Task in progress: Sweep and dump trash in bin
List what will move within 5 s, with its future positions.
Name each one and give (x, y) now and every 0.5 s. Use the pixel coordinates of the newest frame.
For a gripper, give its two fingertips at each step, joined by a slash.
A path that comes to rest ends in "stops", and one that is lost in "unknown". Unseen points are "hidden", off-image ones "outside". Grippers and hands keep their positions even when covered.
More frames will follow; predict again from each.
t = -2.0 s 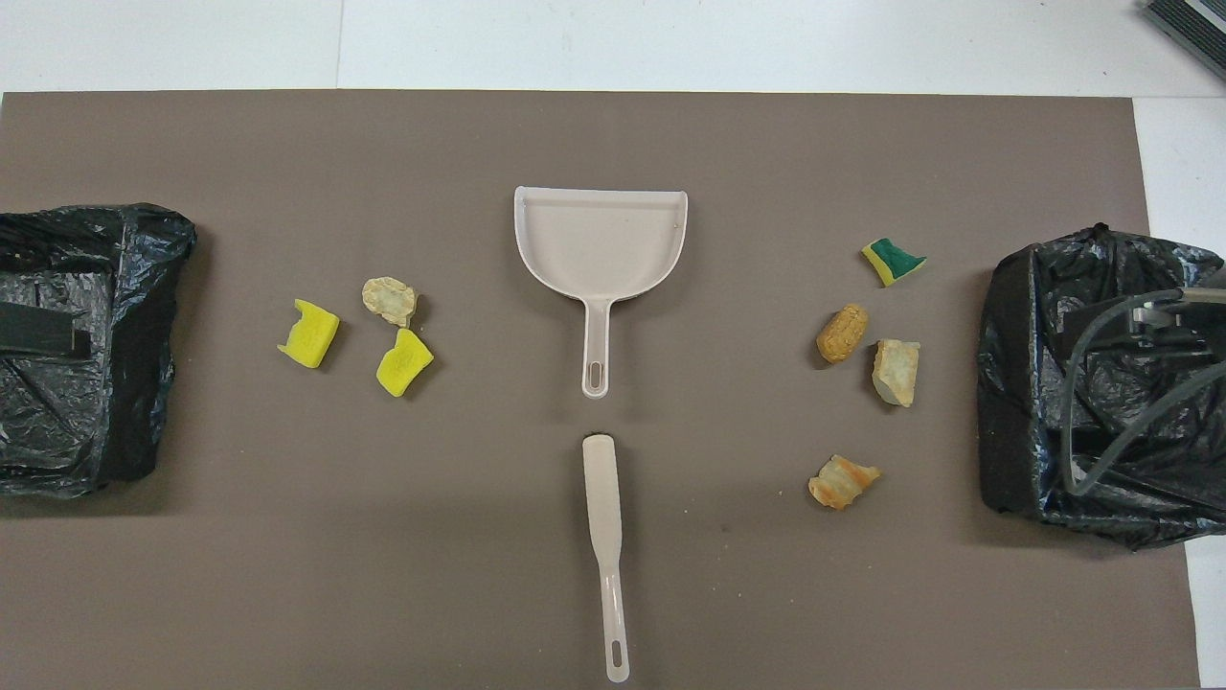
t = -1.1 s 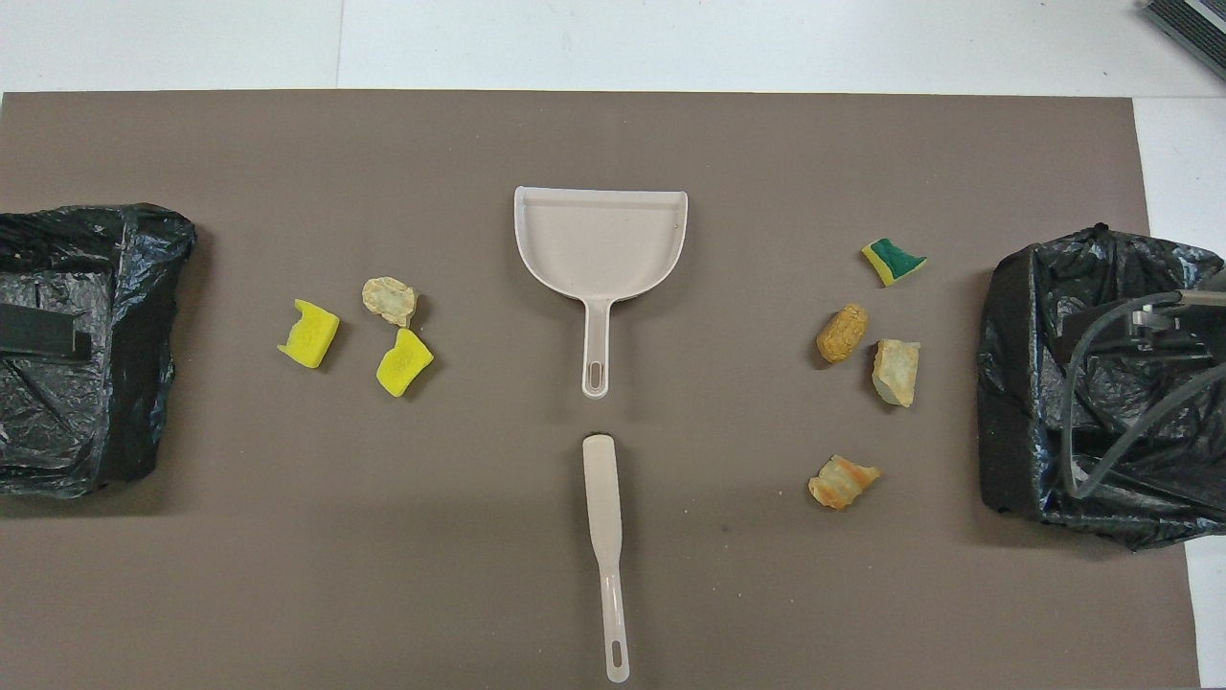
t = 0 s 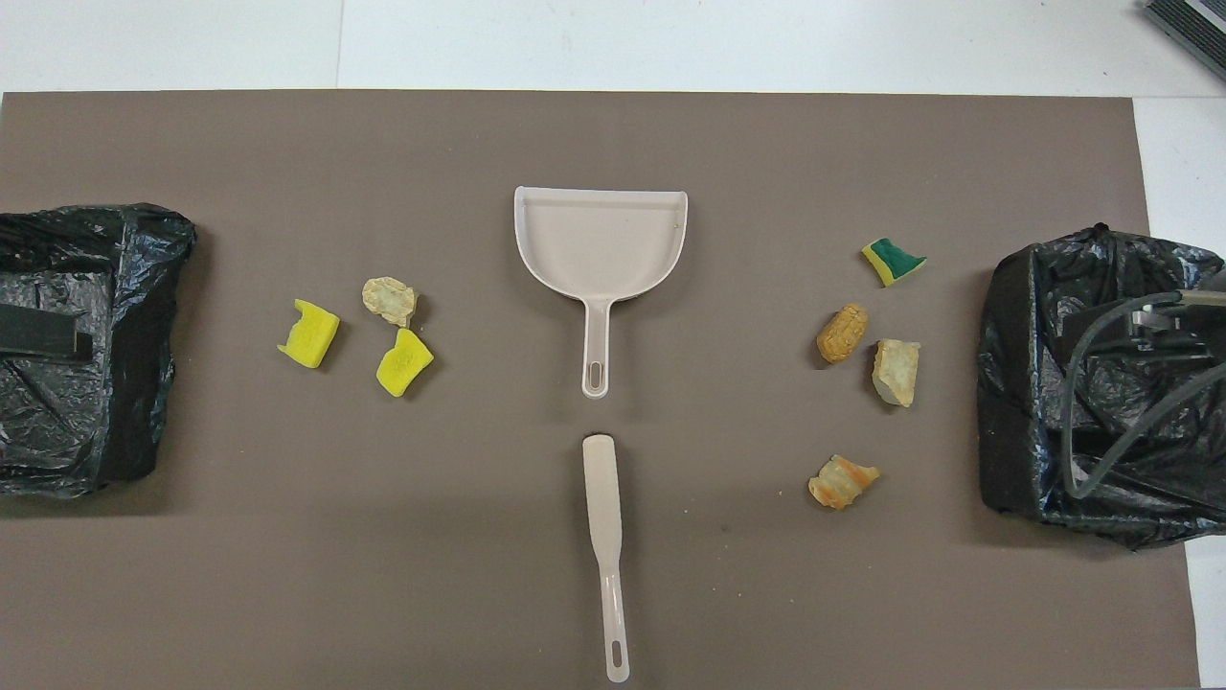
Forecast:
beige hand brush: (605, 556) (605, 556) (605, 556) (605, 556) (605, 556) (605, 556) (605, 556) (605, 556) (605, 556) (609, 557) (537, 559)
robot's left gripper: (70, 345)/outside (70, 345)/outside (70, 345)/outside (84, 345)/outside (189, 388)/(76, 387) (373, 442)/(270, 437) (541, 496)/(447, 493) (636, 565)/(560, 559) (644, 606)/(572, 598) (624, 608)/(597, 606) (557, 627)/(535, 624)
robot's right gripper: (1168, 361)/(1062, 351) (1168, 361)/(1062, 351) (1168, 361)/(1062, 351) (1168, 361)/(1062, 351) (1168, 361)/(1062, 351) (1150, 347)/(1045, 339) (1054, 347)/(960, 352) (974, 346)/(886, 357) (865, 342)/(782, 350) (774, 319)/(695, 316) (668, 329)/(594, 322)

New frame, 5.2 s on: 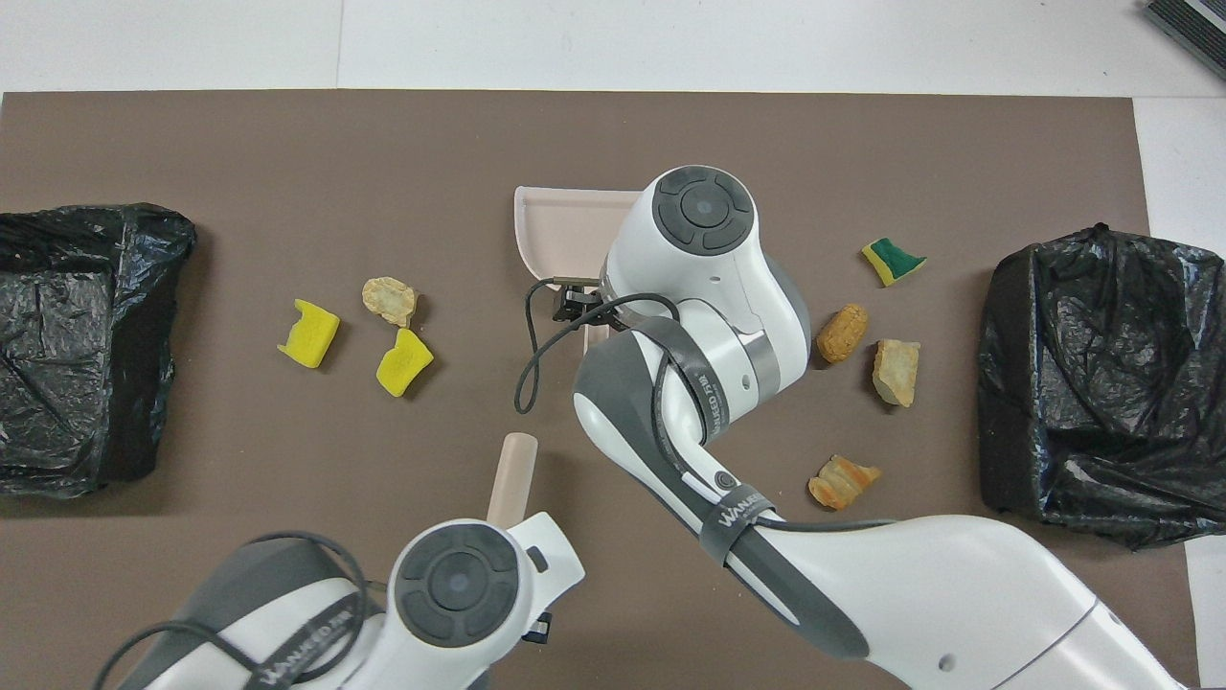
beige dustpan: (600, 280) (599, 279) (598, 278) (597, 276) (596, 272) (624, 260) (675, 247) (685, 316) (692, 332) (688, 339) (685, 348)
beige hand brush: (496, 560) (360, 507) (255, 373) (218, 351) (257, 377) (296, 381) (328, 365) (287, 357) (327, 367) (381, 374) (444, 383)
yellow sponge piece with green backing: (308, 333) (308, 333) (308, 333) (313, 332) (320, 329) (342, 322) (372, 310) (347, 301) (364, 298) (404, 289) (456, 278)
yellow sponge piece: (404, 362) (404, 362) (404, 362) (404, 362) (404, 362) (406, 364) (410, 366) (410, 366) (410, 366) (430, 363) (486, 365)
pale bread piece with striped crust: (389, 301) (389, 301) (389, 301) (389, 301) (389, 301) (399, 295) (417, 286) (410, 297) (417, 285) (438, 270) (464, 258)
robot's left gripper: (499, 624)/(475, 620) (359, 581)/(334, 579) (264, 432)/(238, 435) (181, 392)/(157, 399) (252, 442)/(229, 446) (326, 433)/(304, 436) (347, 409)/(325, 414) (308, 403)/(287, 409) (336, 410)/(315, 413) (400, 417)/(380, 421) (469, 422)/(449, 427)
robot's right gripper: (649, 330)/(577, 322) (613, 334)/(567, 330) (607, 326)/(586, 325) (613, 329)/(581, 328) (609, 339)/(586, 339) (646, 316)/(621, 322) (756, 307)/(740, 325) (778, 328)/(772, 351) (770, 325)/(769, 349) (765, 321)/(765, 345) (763, 338)/(763, 361)

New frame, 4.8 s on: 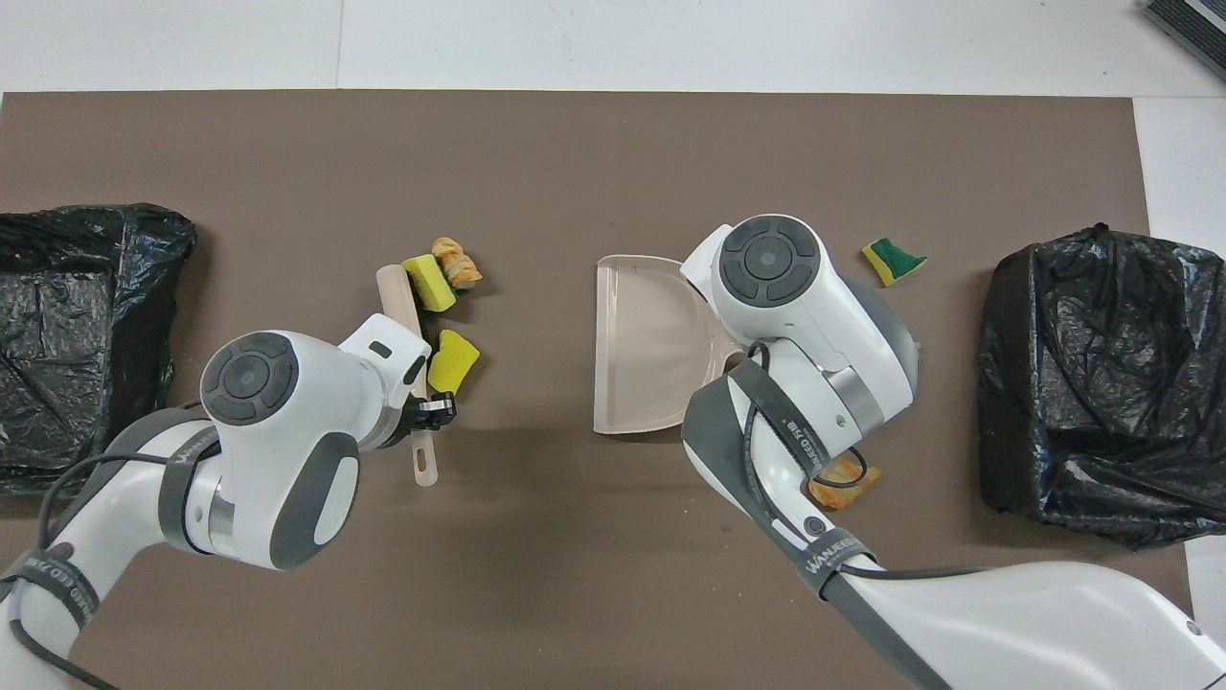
beige dustpan: (686, 343) (683, 354) (682, 358) (682, 358) (682, 358) (682, 358) (682, 358) (682, 358) (682, 358) (688, 359) (785, 323)
beige hand brush: (410, 374) (484, 394) (554, 415) (548, 412) (404, 319) (411, 273) (463, 319) (512, 364) (559, 407) (537, 414) (470, 471)
yellow sponge piece with green backing: (429, 282) (487, 274) (519, 268) (517, 270) (517, 272) (517, 272) (544, 297) (594, 321) (649, 343) (669, 347) (773, 310)
yellow sponge piece: (452, 360) (526, 371) (587, 383) (655, 389) (657, 389) (657, 389) (657, 389) (668, 387) (682, 384) (694, 382) (800, 350)
pale bread piece with striped crust: (454, 263) (477, 253) (487, 249) (487, 249) (487, 249) (487, 249) (522, 276) (571, 308) (622, 343) (638, 349) (735, 315)
robot's left gripper: (434, 418)/(414, 422) (508, 433)/(488, 438) (580, 461)/(560, 465) (585, 460)/(564, 465) (403, 375)/(381, 373) (398, 319)/(379, 311) (450, 367)/(432, 357) (517, 434)/(499, 425) (567, 471)/(547, 464) (530, 473)/(509, 466) (482, 528)/(457, 530)
robot's right gripper: (764, 329)/(765, 352) (762, 339)/(763, 363) (761, 340)/(763, 363) (761, 340)/(763, 363) (761, 340)/(763, 364) (761, 340)/(763, 364) (761, 341)/(763, 364) (762, 341)/(763, 365) (762, 342)/(763, 365) (765, 339)/(767, 363) (883, 294)/(886, 319)

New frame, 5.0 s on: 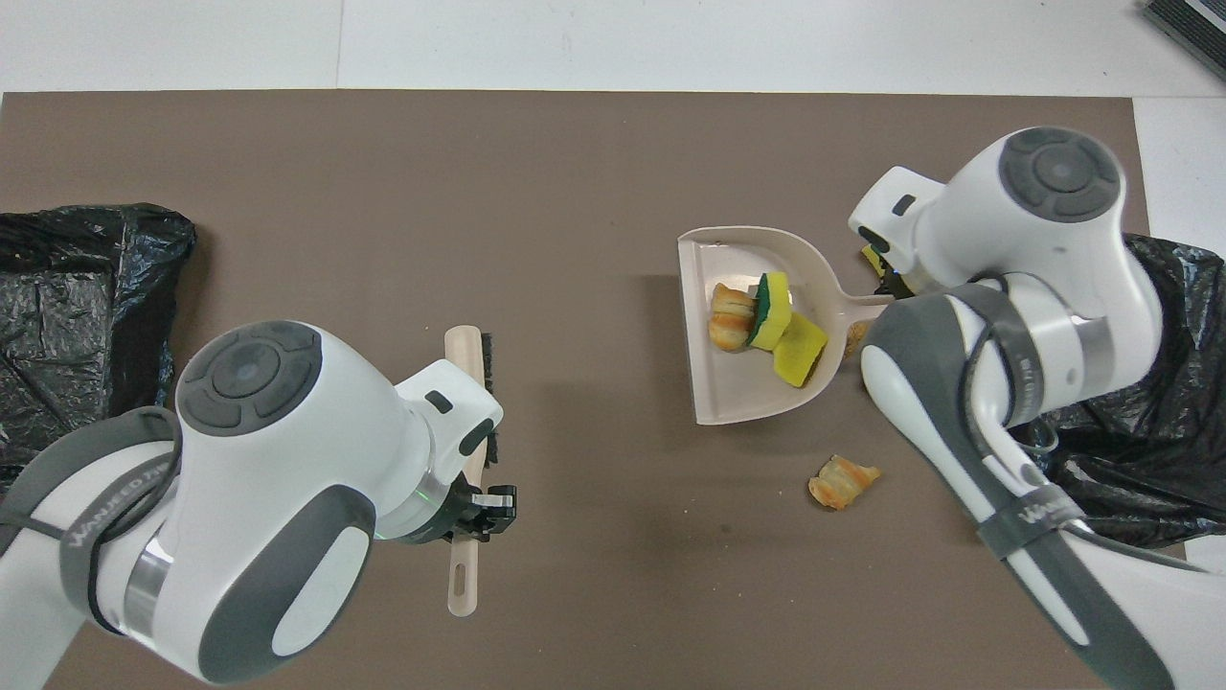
beige dustpan: (782, 324) (910, 292) (1057, 315) (1180, 365) (1190, 362) (1206, 362) (1192, 354) (1095, 342) (963, 289) (820, 286) (667, 287)
beige hand brush: (467, 470) (566, 525) stops
yellow sponge piece with green backing: (770, 310) (901, 278) (1048, 300) (1177, 354) (1170, 356) (1075, 350) (1077, 345) hidden (1073, 345) hidden (1073, 345)
yellow sponge piece: (797, 351) (926, 320) (1075, 346) (1207, 398) (1195, 405) (1142, 414) hidden (1155, 458) hidden hidden (1155, 458)
pale bread piece with striped crust: (732, 316) (857, 284) (1001, 306) (1129, 353) (1125, 352) (1077, 328) (1077, 330) hidden (1079, 335) hidden (1079, 335)
robot's left gripper: (481, 527)/(456, 529) (587, 577)/(564, 579) (593, 577)/(572, 580) (598, 570)/(554, 576) (567, 497)/(492, 515) (429, 444)/(350, 459) (277, 413)/(191, 418) (150, 383)/(40, 385) (116, 379)/(0, 380) (116, 376)/(0, 378) (111, 356)/outside
robot's right gripper: (878, 296)/(881, 321) (1022, 259)/(1027, 285) (1190, 286)/(1196, 314) outside outside outside outside outside (1092, 372)/(1070, 394) (892, 387)/(865, 397) (709, 374)/(682, 377)

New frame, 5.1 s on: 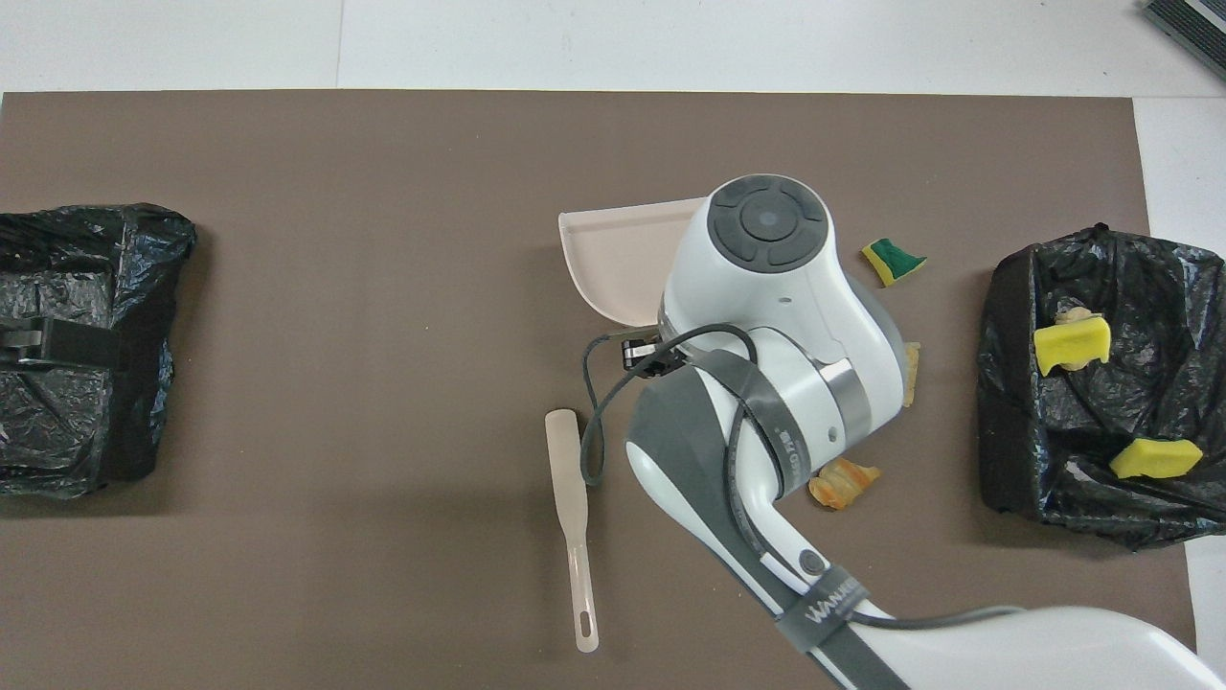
beige dustpan: (649, 288) (605, 283) (598, 276) (598, 276) (598, 276) (598, 276) (598, 276) (598, 276) (598, 276) (598, 277) (591, 265)
beige hand brush: (573, 529) (573, 529) (573, 529) (573, 529) (573, 529) (573, 529) (573, 529) (574, 528) (595, 522) (683, 513) (797, 481)
robot's left gripper: (111, 356)/outside (111, 356)/outside (99, 356)/outside (97, 356)/outside (131, 300)/(18, 304) (320, 263)/(222, 272) (462, 269)/(374, 283) (581, 274)/(504, 292) (615, 300)/(542, 315) (634, 335)/(567, 346) (610, 337)/(586, 339)
robot's right gripper: (695, 371)/(668, 374) (620, 343)/(596, 343) (638, 315)/(579, 317) (679, 353)/(599, 359) (678, 443)/(600, 448) (626, 529)/(551, 533) (602, 579)/(537, 584) (591, 576)/(552, 579) (597, 562)/(578, 562) (676, 570)/(656, 565) (793, 536)/(773, 528)

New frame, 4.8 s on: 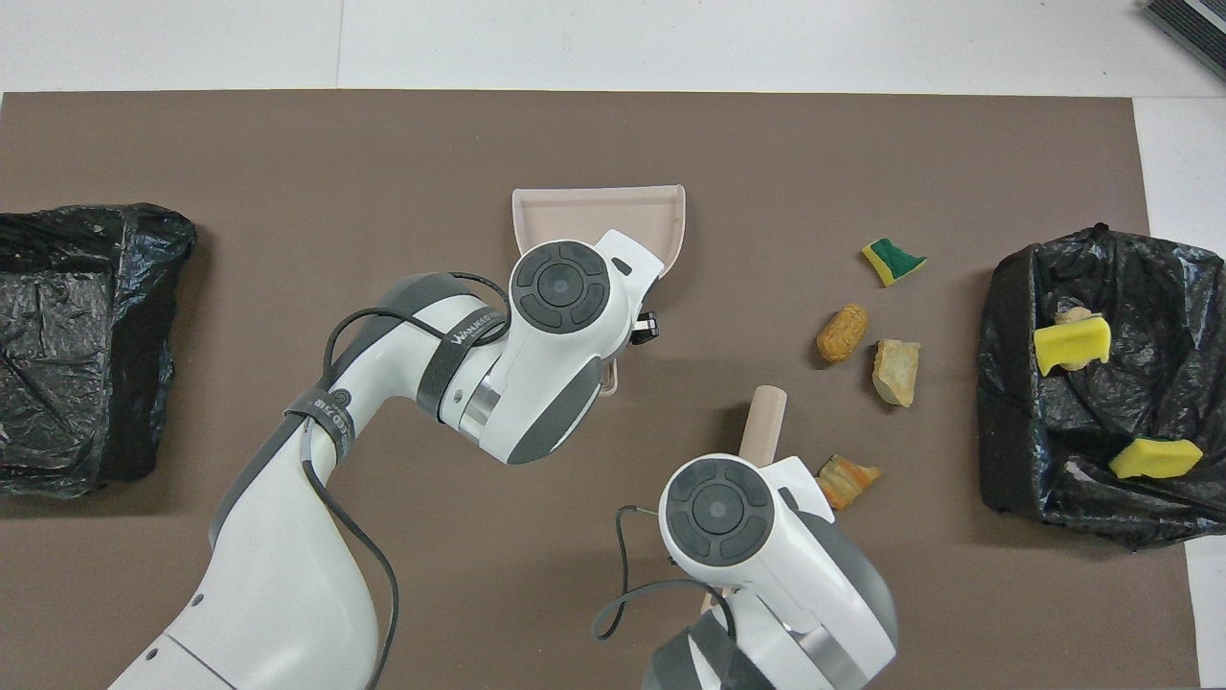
beige dustpan: (598, 278) (583, 250) (478, 231) (399, 287) (401, 346) (451, 394) (486, 405) stops
beige hand brush: (739, 506) (865, 451) (920, 379) (927, 347) (855, 356) (756, 382) (772, 387) (840, 394) (908, 441) (931, 443) (919, 438)
green and yellow sponge piece: (893, 261) (893, 261) (889, 261) (882, 248) (805, 261) (689, 301) (682, 337) (747, 354) (816, 378) (860, 335) (869, 323)
golden brown nugget: (841, 333) (841, 333) (841, 333) (841, 333) (795, 351) (719, 385) (667, 414) (649, 426) stops
pale bread chunk: (895, 372) hidden (895, 372) (895, 372) hidden hidden hidden (871, 380) stops
robot's left gripper: (619, 338)/(583, 344) (585, 329)/(561, 326) (422, 316)/(397, 302) (273, 363)/(255, 338) (268, 403)/(261, 376) (332, 431)/(326, 404) (389, 453)/(381, 428) stops
robot's right gripper: (737, 552)/(717, 545) (864, 498)/(843, 492) (930, 421)/(908, 420) (955, 377)/(935, 379) (883, 392)/(864, 396) (779, 419)/(762, 426) (782, 426)/(770, 439) (885, 429)/(869, 439) (932, 485)/(913, 489) (948, 485)/(928, 486) (935, 483)/(916, 483)

